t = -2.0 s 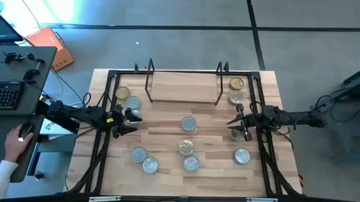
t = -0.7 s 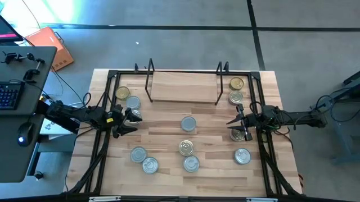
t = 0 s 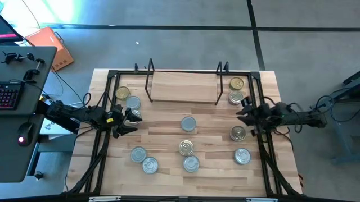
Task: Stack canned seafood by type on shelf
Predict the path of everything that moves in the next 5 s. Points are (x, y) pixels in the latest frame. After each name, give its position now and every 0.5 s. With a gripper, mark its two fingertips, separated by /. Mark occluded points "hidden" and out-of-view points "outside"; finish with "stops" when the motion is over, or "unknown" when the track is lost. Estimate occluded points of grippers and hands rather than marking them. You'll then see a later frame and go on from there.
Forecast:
pale silver can: (188, 124) (188, 124) (188, 124) (188, 124) (188, 124) (188, 124) (187, 123) (186, 123) (181, 123) (176, 123) (176, 122)
robot's left gripper: (142, 120)/(138, 129) (142, 120)/(137, 128) (142, 120)/(137, 128) (142, 120)/(138, 128) (142, 114)/(139, 123) (139, 103)/(140, 111) (138, 101)/(140, 110) (146, 106)/(150, 116) (149, 110)/(153, 119) (157, 114)/(162, 123) (166, 114)/(172, 124)
robot's right gripper: (239, 117)/(238, 114) (221, 112)/(221, 110) (208, 118)/(210, 112) (202, 128)/(203, 116) (196, 130)/(196, 119) (192, 130)/(193, 119) (192, 130)/(192, 119) (191, 130)/(191, 119) (184, 130)/(183, 117) (179, 129)/(178, 117) (179, 130)/(179, 117)

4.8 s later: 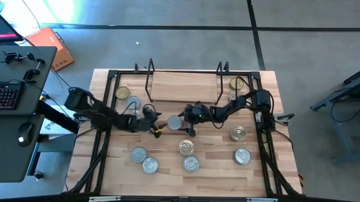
pale silver can: (174, 123) (177, 121) (177, 124) (185, 108) (192, 91) (193, 80) (190, 79) (195, 81) (201, 78) stops
robot's left gripper: (162, 114)/(168, 124) (169, 116)/(174, 126) (170, 116)/(174, 127) (166, 114)/(171, 125) (166, 114)/(171, 125) (165, 113)/(171, 124) (165, 113)/(171, 124) (165, 112)/(171, 123) stops
robot's right gripper: (178, 130)/(178, 117) (179, 130)/(179, 117) (179, 131)/(180, 120) (185, 118)/(189, 107) (191, 92)/(200, 86) (187, 83)/(197, 79) (185, 86)/(195, 83) (190, 84)/(201, 83) (196, 78)/(207, 79) stops

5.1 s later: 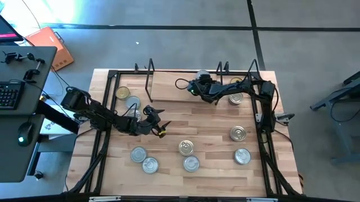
pale silver can: (203, 77) (202, 77) (201, 77) (201, 79) (202, 80) (203, 80) (202, 81) (198, 82) (194, 84) (191, 85) (190, 85)
wooden shelf with black frame: (184, 86) (184, 86) (184, 86) (185, 87) (186, 88) (187, 88) (187, 90) (183, 92) (179, 94) (177, 96) (177, 96)
robot's left gripper: (165, 111)/(171, 121) (165, 111)/(171, 121) (165, 111)/(171, 121) (166, 112)/(171, 123) (166, 112)/(171, 123) (166, 112)/(172, 123) (169, 112)/(174, 123) (181, 87)/(185, 98) (185, 82)/(188, 91) stops
robot's right gripper: (197, 80)/(208, 80) (196, 81)/(207, 81) (195, 82)/(207, 81) (196, 84)/(208, 82) (198, 86)/(209, 83) (199, 87)/(211, 83) (199, 88)/(210, 84) (198, 91)/(208, 85) (192, 94)/(201, 86) (189, 96)/(197, 87) (188, 96)/(197, 88)

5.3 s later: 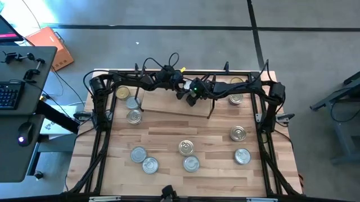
pale silver can: (190, 85) (188, 85) (188, 86) (189, 89) (191, 93) (189, 95) (187, 96) hidden hidden hidden (201, 93)
robot's left gripper: (184, 84)/(188, 92) (184, 84)/(188, 92) (184, 84)/(188, 92) (185, 85)/(189, 94) (188, 87)/(192, 97) (184, 84)/(187, 95) (159, 76)/(166, 87) (154, 82)/(160, 92) (154, 83)/(161, 93) (155, 85)/(162, 95) (157, 89)/(163, 100)
robot's right gripper: (189, 96)/(197, 89) (187, 97)/(194, 88) (185, 100)/(190, 90) (183, 101)/(188, 90) (185, 97)/(191, 84) (188, 97)/(195, 85) (184, 92)/(187, 87) (190, 94)/(192, 92) (200, 94)/(201, 93) (200, 92)/(201, 90) (198, 112)/(201, 106)

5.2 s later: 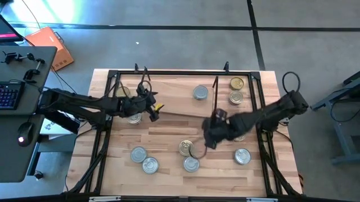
pale silver can: (201, 93) (201, 92) (199, 85) (198, 82) stops
pale silver can: (191, 164) (191, 164) (191, 164) (191, 164) (191, 164) (191, 164) (191, 164) (191, 164) (191, 164) (191, 164) (200, 151)
wooden shelf with black frame: (178, 97) (178, 96) (177, 91) (177, 88) stops
robot's left gripper: (158, 93)/(164, 105) (158, 98)/(164, 109) (152, 97)/(159, 108) (148, 96)/(155, 106) (149, 91)/(155, 102) (150, 91)/(156, 101) (155, 95)/(161, 106) (159, 106)/(163, 118) (160, 117)/(164, 130) (170, 128)/(173, 140) (179, 134)/(180, 147)
robot's right gripper: (207, 131)/(210, 125) (211, 119)/(214, 115) (212, 107)/(214, 103) (212, 102)/(215, 99) (212, 102)/(215, 99) (214, 98)/(217, 95) (214, 100)/(216, 97) (210, 124)/(215, 117) (198, 160)/(198, 150) (194, 174)/(193, 163) (205, 161)/(206, 151)

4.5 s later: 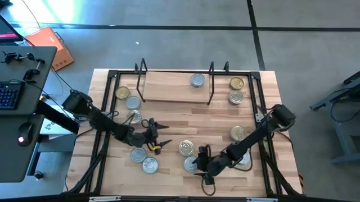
pale silver can: (191, 164) (200, 151) (204, 142) (202, 140) (200, 136) (194, 129) stops
gold-topped can with blue label: (186, 148) (186, 148) (186, 148) (186, 147) (187, 147) (183, 140) (186, 143) (187, 146) (188, 148) (189, 154) (188, 154)
robot's left gripper: (170, 128)/(173, 140) (179, 134)/(180, 147) (183, 131)/(183, 144) (184, 129)/(184, 142) (185, 127)/(185, 139) (180, 124)/(180, 136) (182, 130)/(181, 143) (186, 138)/(182, 151) (191, 142)/(182, 152) stops
robot's right gripper: (194, 174)/(193, 163) (205, 161)/(206, 151) (201, 148)/(203, 139) (210, 147)/(215, 136) (201, 144)/(206, 132) (194, 136)/(198, 124) (194, 136)/(197, 124) (194, 136)/(197, 124) stops

